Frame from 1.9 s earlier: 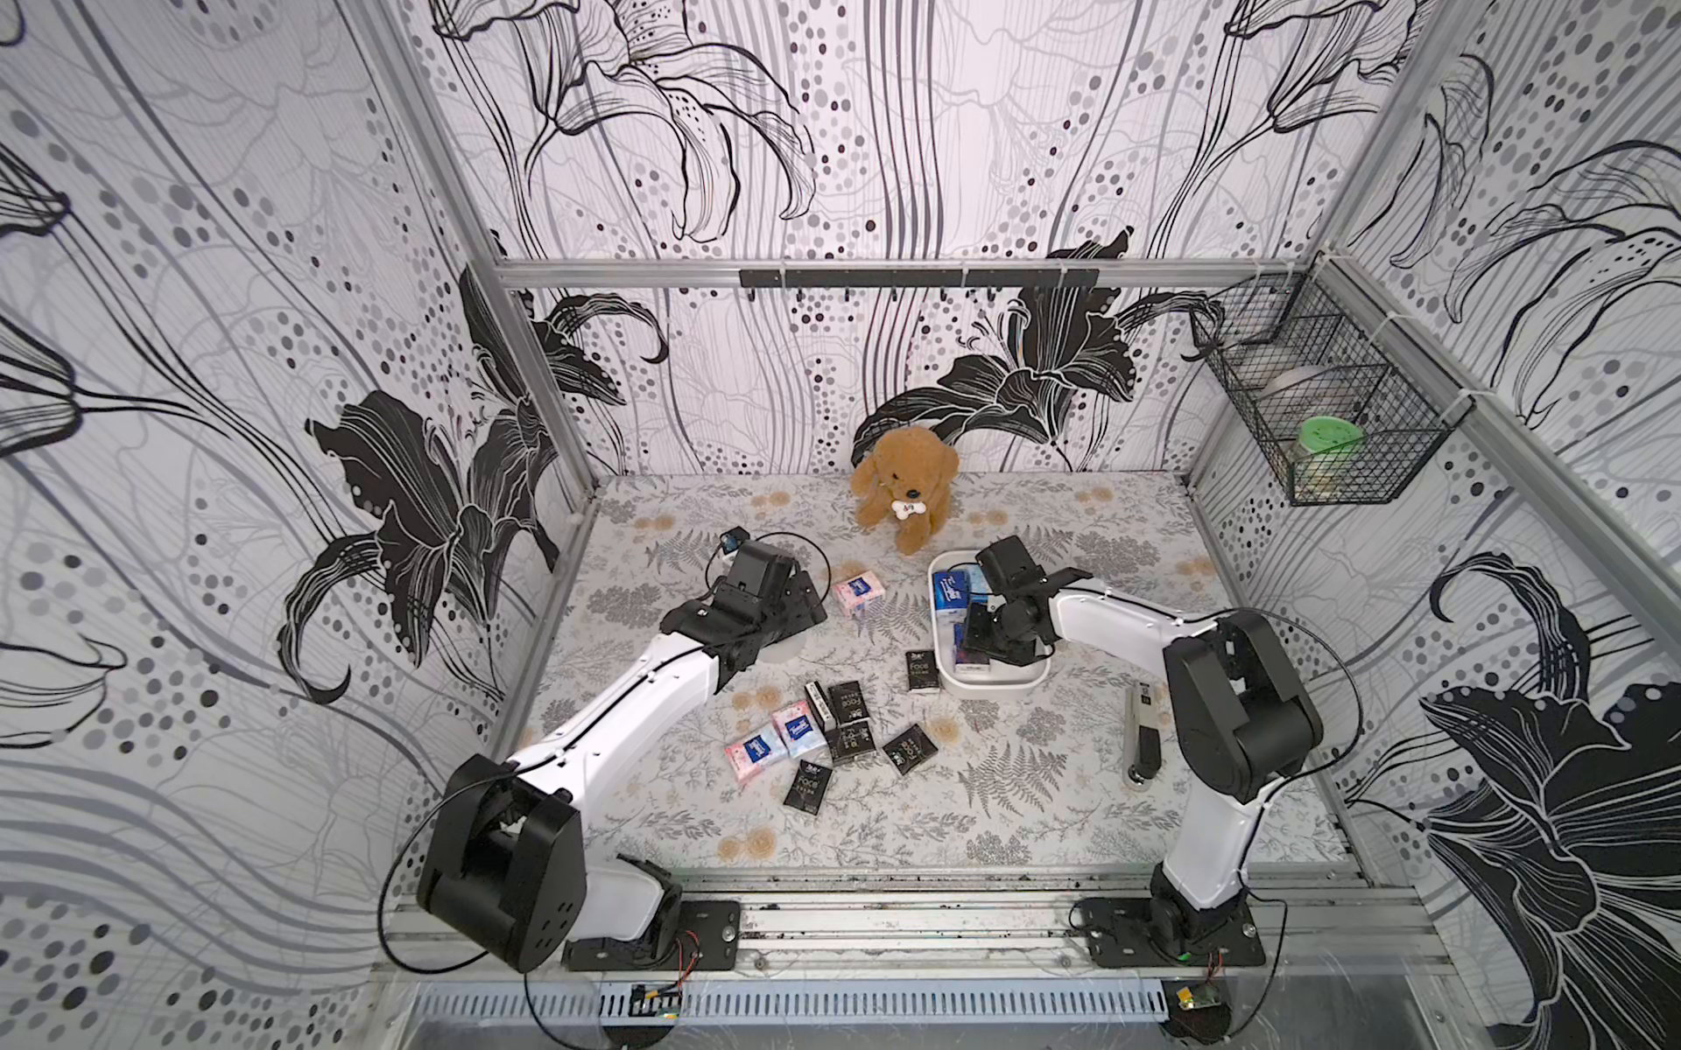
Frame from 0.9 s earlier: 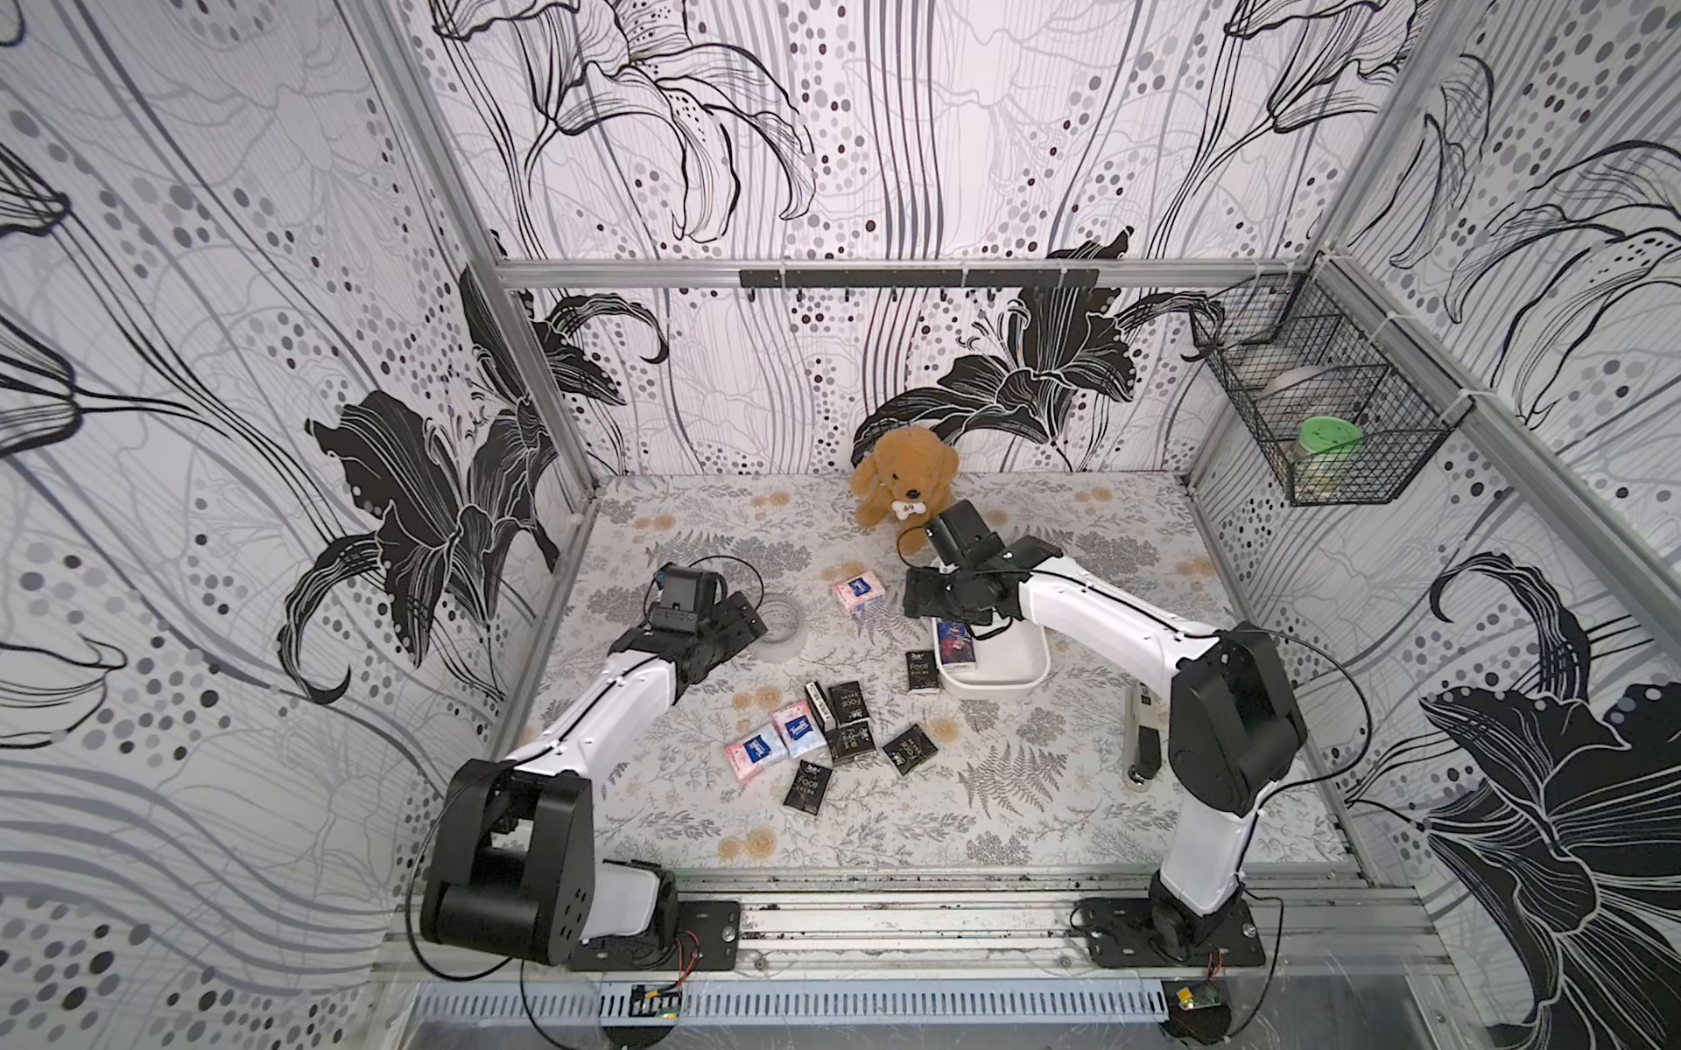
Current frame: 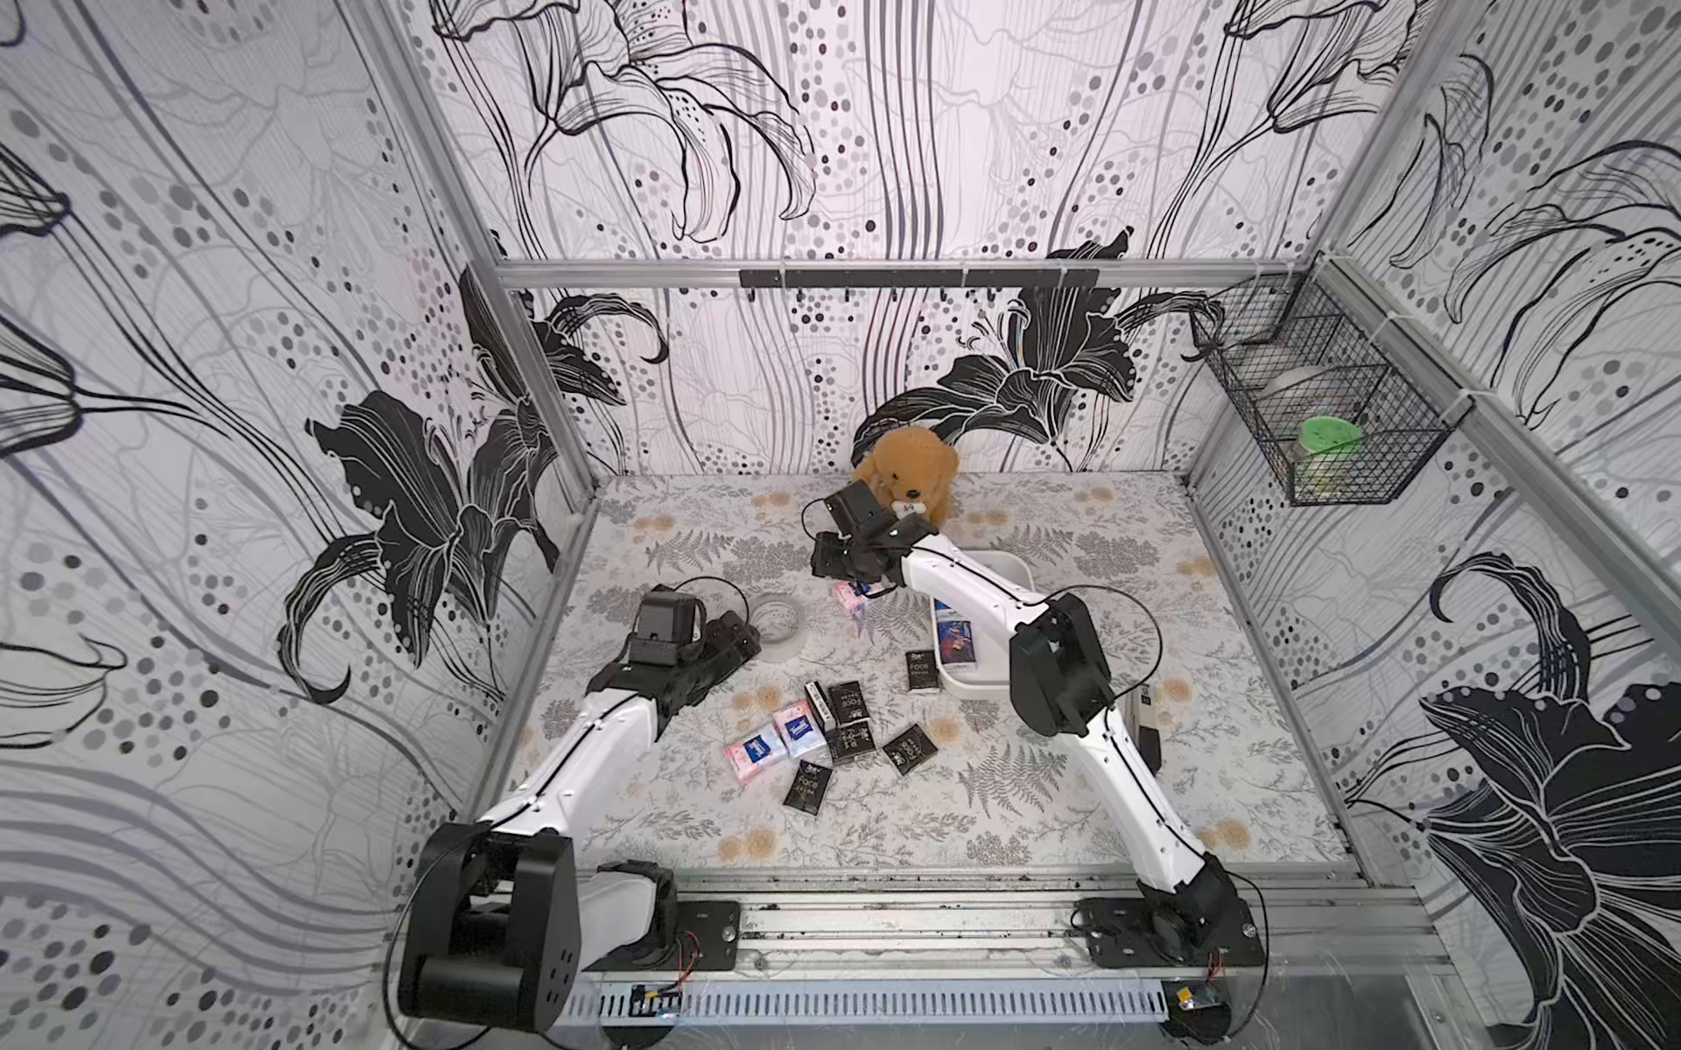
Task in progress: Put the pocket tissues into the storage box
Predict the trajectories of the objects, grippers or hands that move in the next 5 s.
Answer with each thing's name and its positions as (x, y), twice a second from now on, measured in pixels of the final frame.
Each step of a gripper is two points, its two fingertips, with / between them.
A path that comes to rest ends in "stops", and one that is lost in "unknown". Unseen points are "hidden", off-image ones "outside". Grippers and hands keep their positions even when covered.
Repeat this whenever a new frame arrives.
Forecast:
pink tissue pack: (856, 593) (875, 614) (893, 619) (891, 619) hidden hidden hidden (961, 648) (948, 647) stops
robot's left gripper: (718, 667)/(757, 633) (717, 667)/(756, 633) (719, 667)/(758, 633) (720, 667)/(759, 633) (721, 666)/(760, 633) (734, 656)/(772, 623) (766, 651)/(806, 622) (772, 644)/(812, 614) (741, 667)/(789, 635) (711, 731)/(762, 698) (731, 729)/(780, 699)
robot's right gripper: (815, 558)/(845, 563) (823, 590)/(856, 595) (852, 596)/(898, 602) (863, 612)/(915, 616) (875, 614)/(906, 616) (878, 593)/(904, 594) (945, 617)/(973, 616) (948, 641)/(976, 639) (928, 634)/(972, 631) (938, 616)/(984, 616) (941, 621)/(988, 622)

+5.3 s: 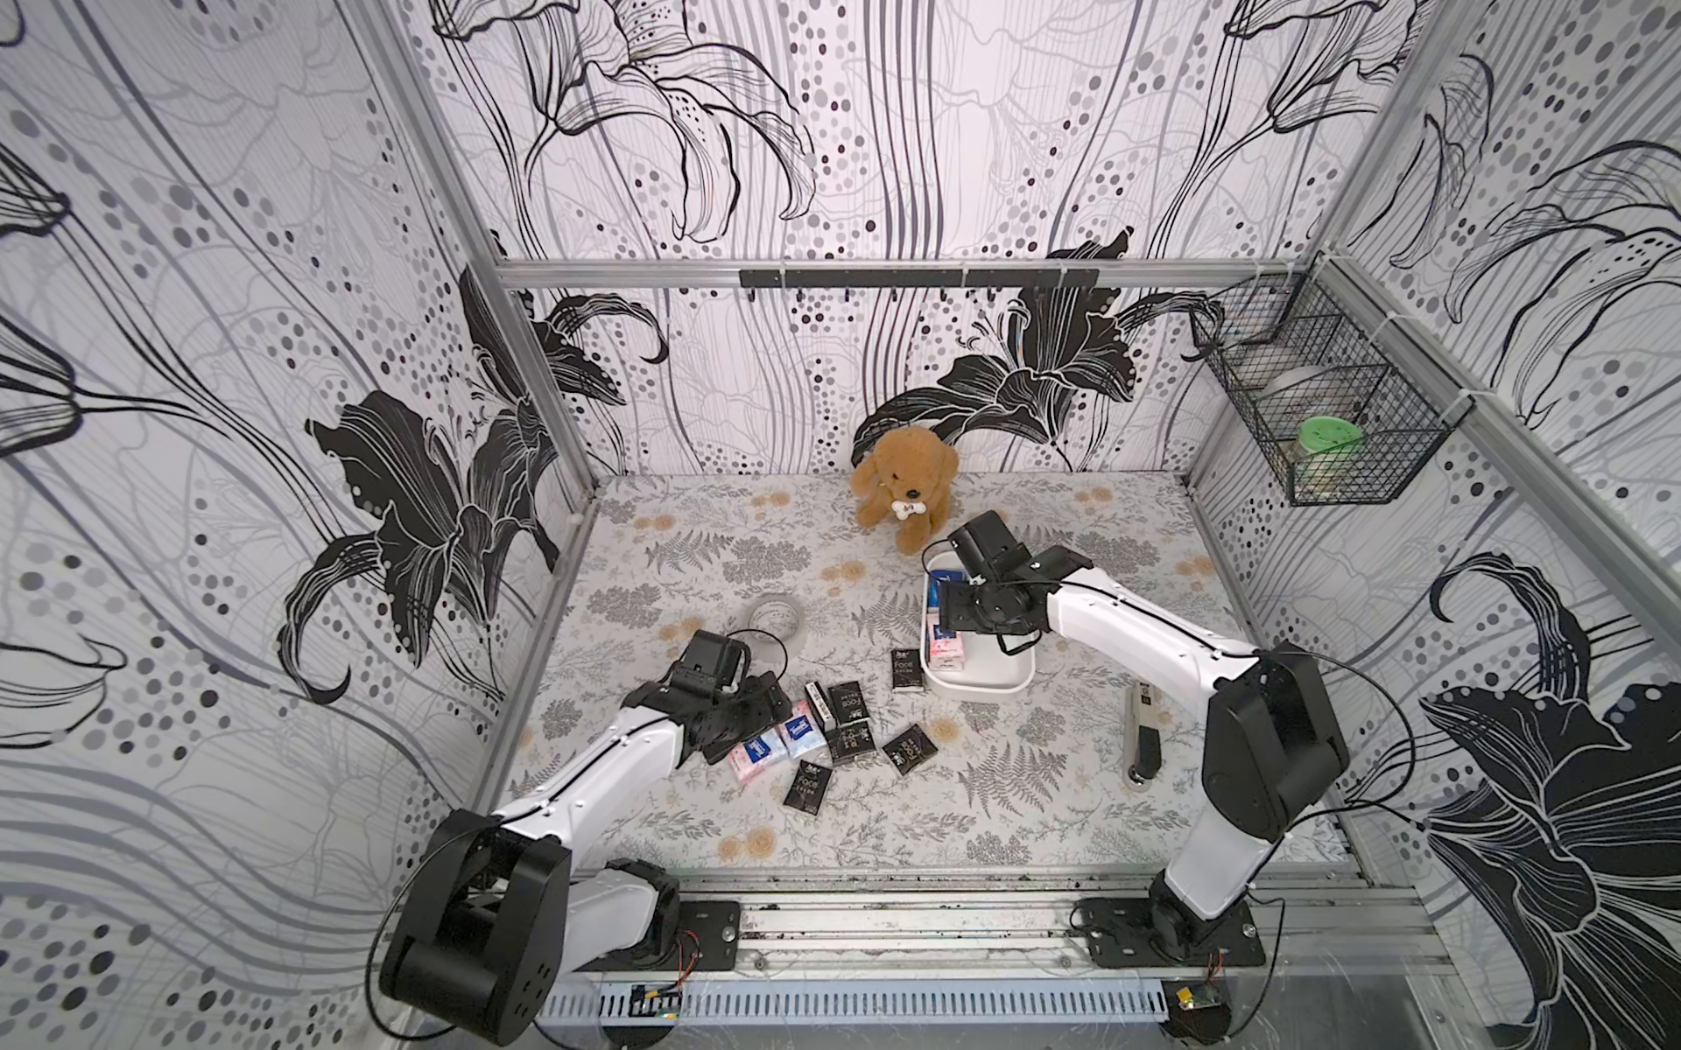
pink tissue pack: (756, 753) (767, 780) (770, 781) (771, 777) (767, 768) (761, 766) (755, 764) (756, 754) (760, 742) (804, 697) (932, 653)
robot's left gripper: (742, 735)/(790, 706) (748, 766)/(797, 731) (743, 789)/(804, 773) (744, 775)/(797, 763) (725, 749)/(773, 729) (729, 727)/(790, 709) (736, 759)/(800, 739) (744, 772)/(798, 755) (746, 756)/(775, 748) (781, 676)/(805, 669) (942, 625)/(967, 622)
robot's right gripper: (944, 616)/(990, 617) (948, 623)/(995, 624) (948, 623)/(996, 625) (950, 621)/(998, 623) (954, 624)/(1003, 626) (954, 628)/(1002, 630) (956, 622)/(1005, 626) (955, 622)/(1004, 626) (957, 621)/(1006, 625) (958, 618)/(1006, 623) (1026, 622)/(1074, 639)

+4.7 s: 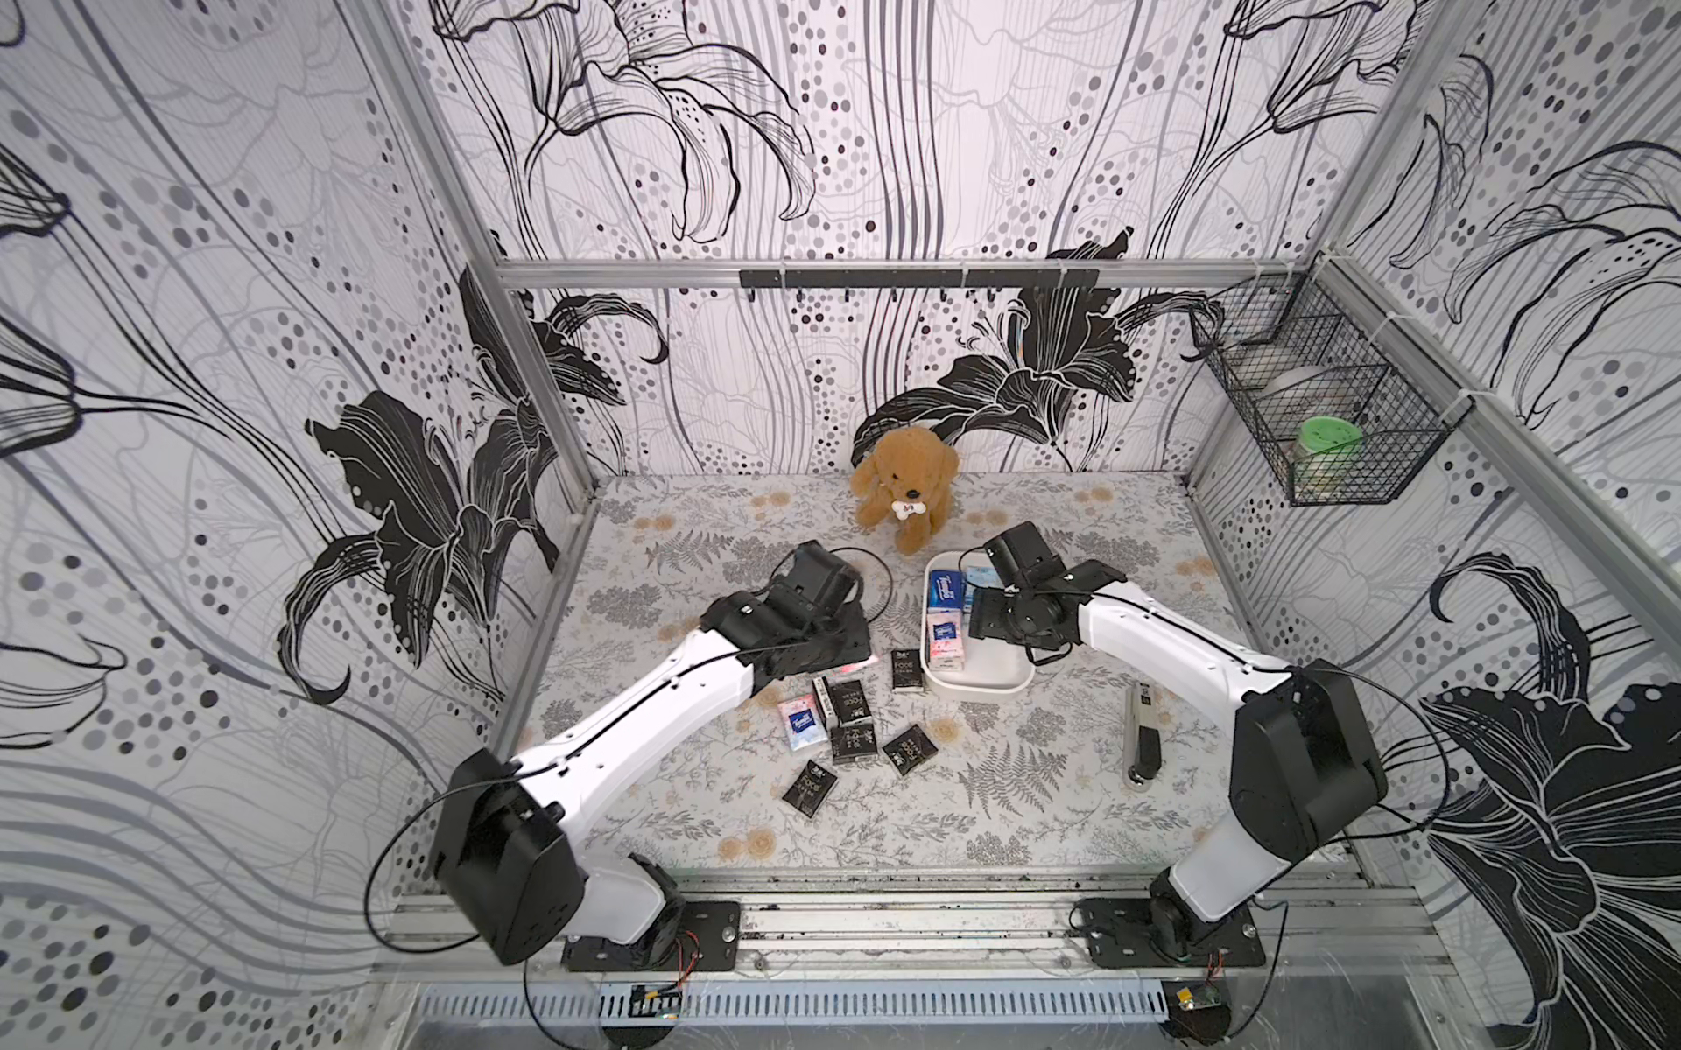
pink tissue pack: (846, 659) (990, 648) (993, 654) (990, 648) (990, 646) (989, 646) (982, 646) (977, 642) (972, 641) hidden (972, 635)
robot's left gripper: (839, 643)/(863, 637) (985, 622)/(1009, 621) (983, 633)/(1008, 634) (955, 617)/(1005, 617) (870, 561)/(920, 544) (775, 638)/(822, 613) (774, 633)/(820, 607) (773, 631)/(819, 605) (761, 644)/(804, 616) (693, 687)/(730, 645) (677, 682)/(712, 637)
robot's right gripper: (975, 622)/(1024, 630) (1045, 632)/(1092, 651) (1054, 631)/(1102, 652) (1047, 633)/(1089, 650) (976, 625)/(1011, 637) (978, 644)/(1014, 657) (971, 632)/(1009, 642) (953, 621)/(989, 630) (934, 616)/(970, 619) (798, 668)/(837, 659) (770, 719)/(810, 705)

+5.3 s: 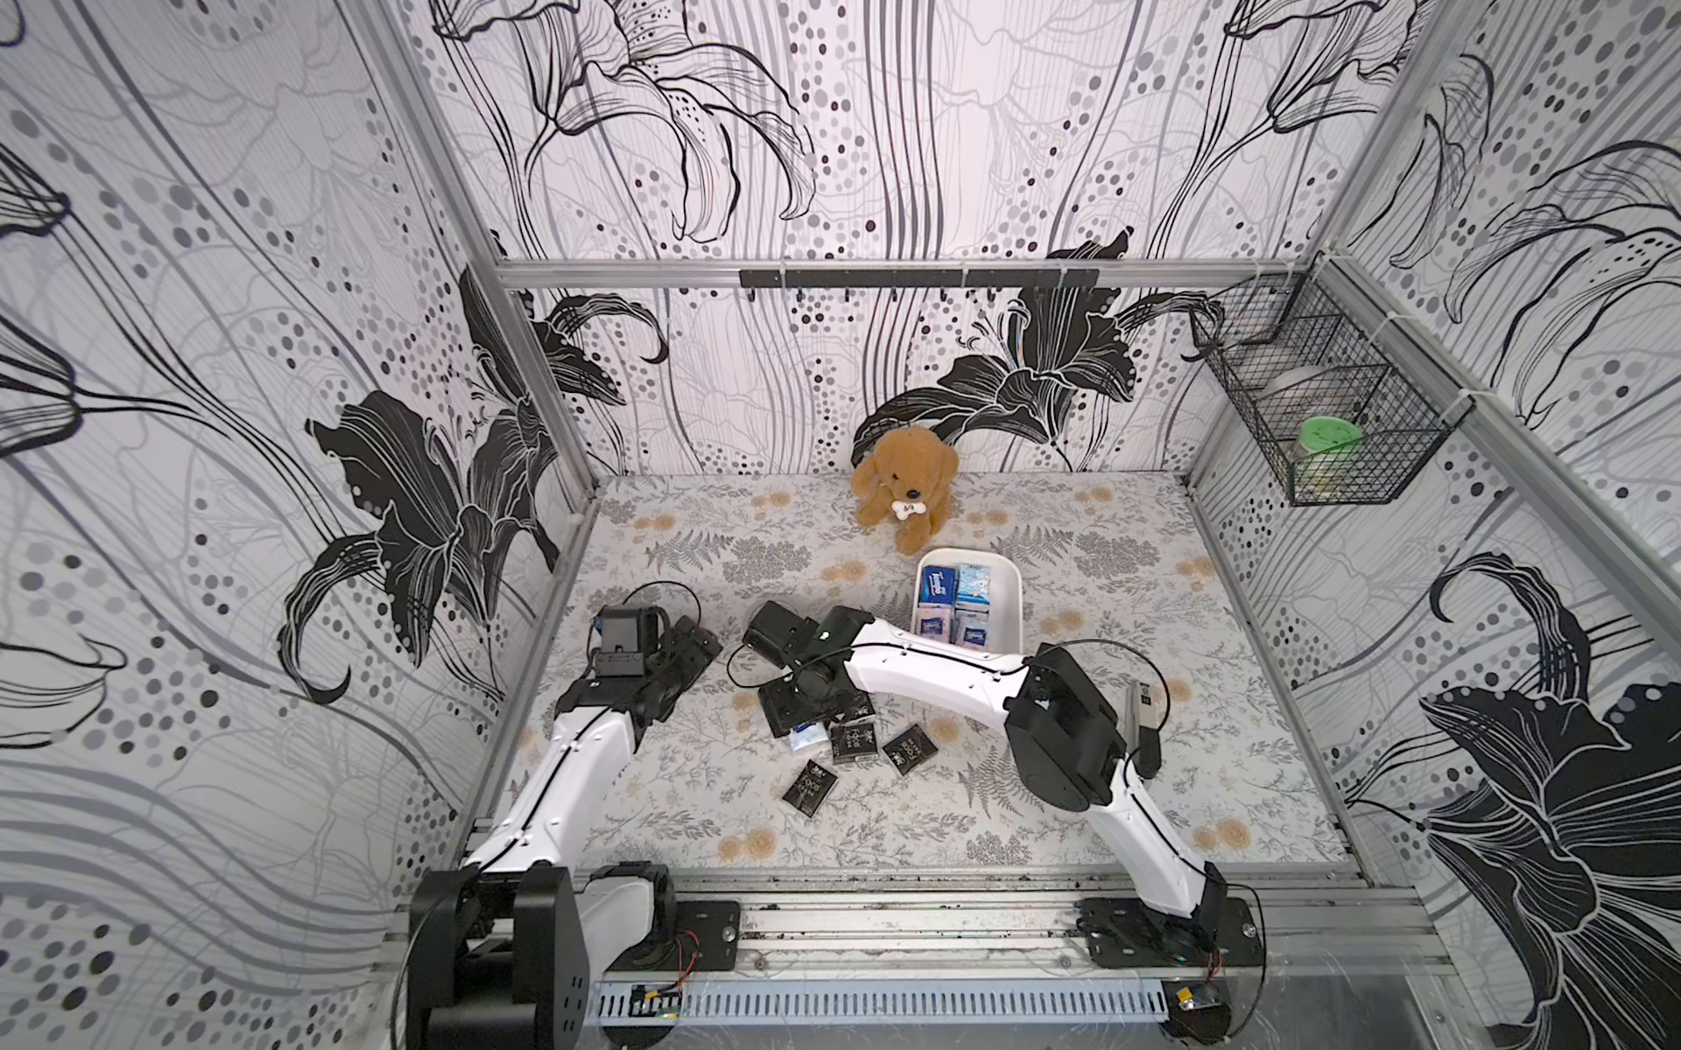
white and blue tissue pack: (804, 722) hidden hidden hidden (974, 638) (973, 636) hidden hidden (972, 630) stops
robot's left gripper: (677, 681)/(713, 636) (677, 678)/(712, 633) (693, 650)/(727, 607) (779, 622)/(819, 589) (809, 639)/(851, 607) (806, 638)/(848, 606) (778, 653)/(819, 619) (698, 674)/(736, 631) (696, 676)/(733, 633) (699, 676)/(735, 633) (757, 658)/(800, 625)
robot's right gripper: (775, 724)/(819, 708) (790, 734)/(814, 724) (813, 665)/(840, 659) (942, 628)/(970, 629) (967, 635)/(996, 638) (950, 631)/(992, 635) (919, 620)/(962, 619) (805, 682)/(845, 668) (801, 706)/(839, 691) (821, 702)/(828, 699) (840, 651)/(848, 648)

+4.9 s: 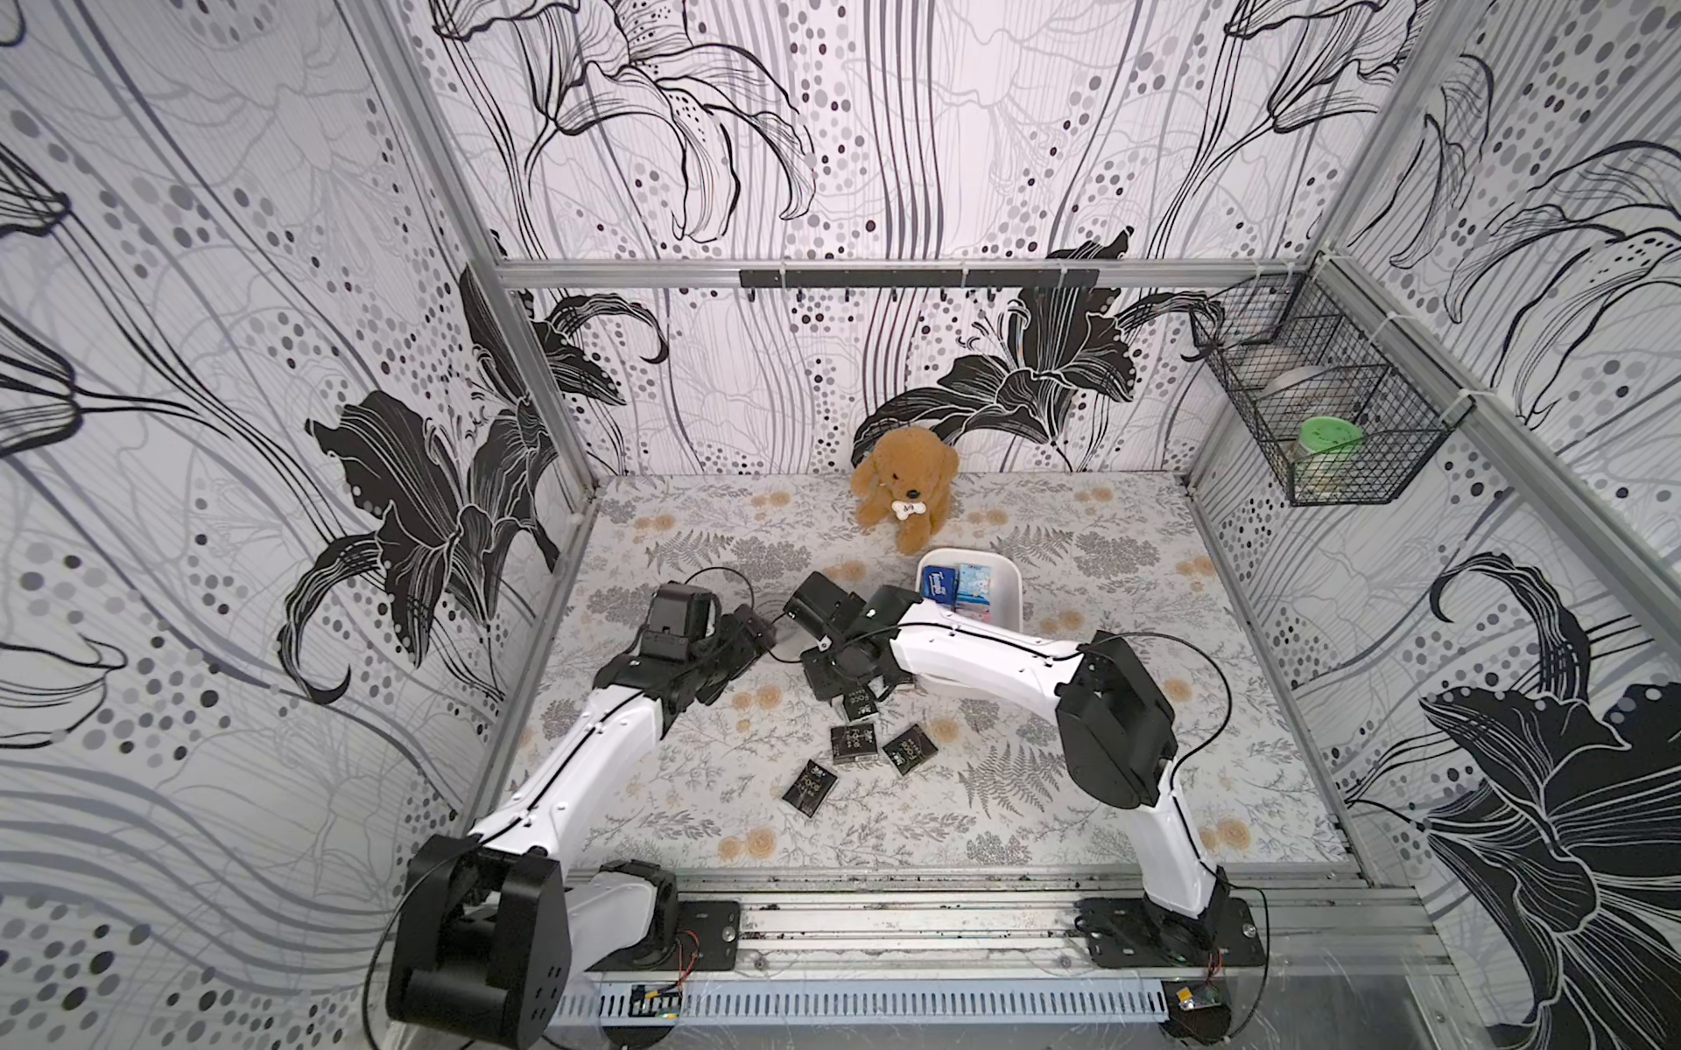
robot's left gripper: (733, 666)/(773, 629) (788, 654)/(834, 626) (812, 657)/(863, 637) (808, 657)/(860, 638) (806, 657)/(859, 639) (767, 671)/(813, 640) (751, 668)/(795, 633) stops
robot's right gripper: (827, 679)/(834, 676) (941, 590)/(950, 589) (1004, 576)/(1013, 576) (995, 571)/(1009, 573) (992, 566)/(1021, 569) (936, 628)/(968, 628) (885, 765)/(933, 761) (882, 775)/(931, 775) (859, 731)/(908, 727) (880, 737)/(924, 732) (908, 737)/(920, 735)

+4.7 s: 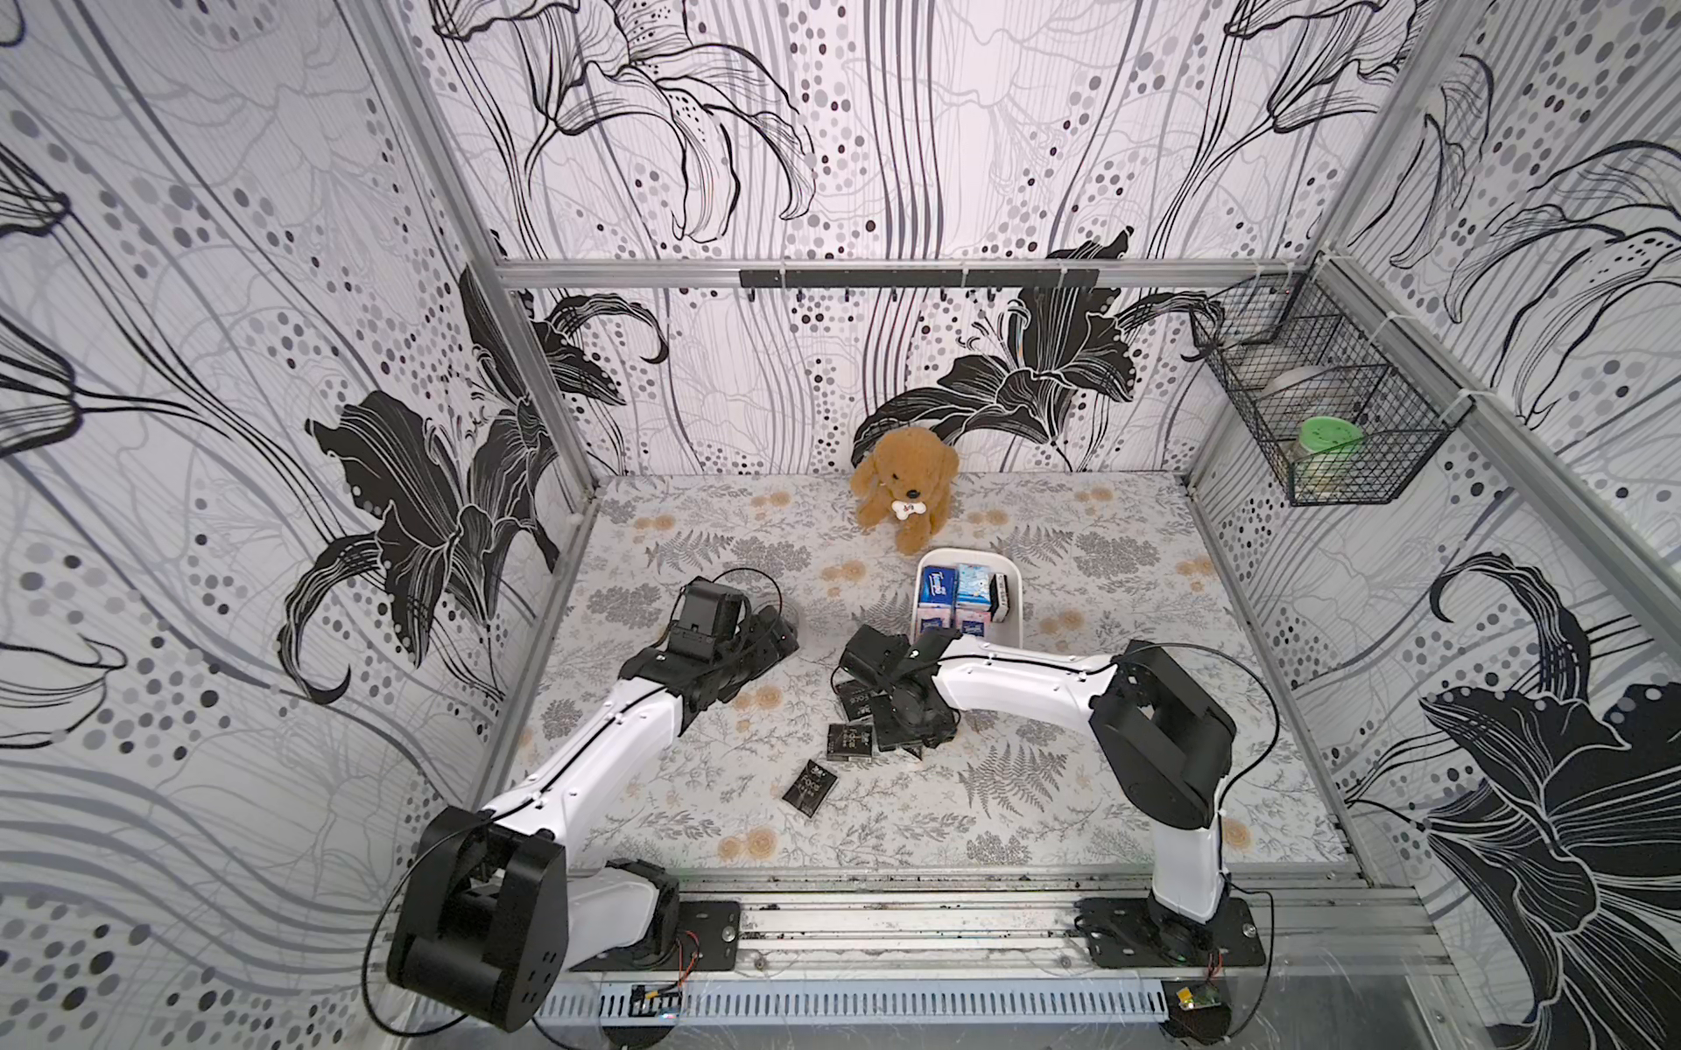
black tissue pack: (898, 738) hidden hidden hidden (1001, 629) (1001, 627) hidden hidden hidden hidden hidden
robot's left gripper: (748, 665)/(793, 631) (747, 664)/(791, 630) (762, 669)/(806, 635) (779, 680)/(824, 650) (779, 681)/(825, 650) (776, 672)/(819, 639) (731, 680)/(770, 640) stops
robot's right gripper: (890, 740)/(926, 735) (907, 726)/(919, 724) (973, 617)/(986, 618) (997, 617)/(1010, 618) (988, 619)/(1016, 620) (950, 598)/(984, 599) (842, 628)/(884, 626) (854, 645)/(901, 640) (866, 661)/(914, 655) (873, 671)/(913, 666) (875, 652)/(897, 650)

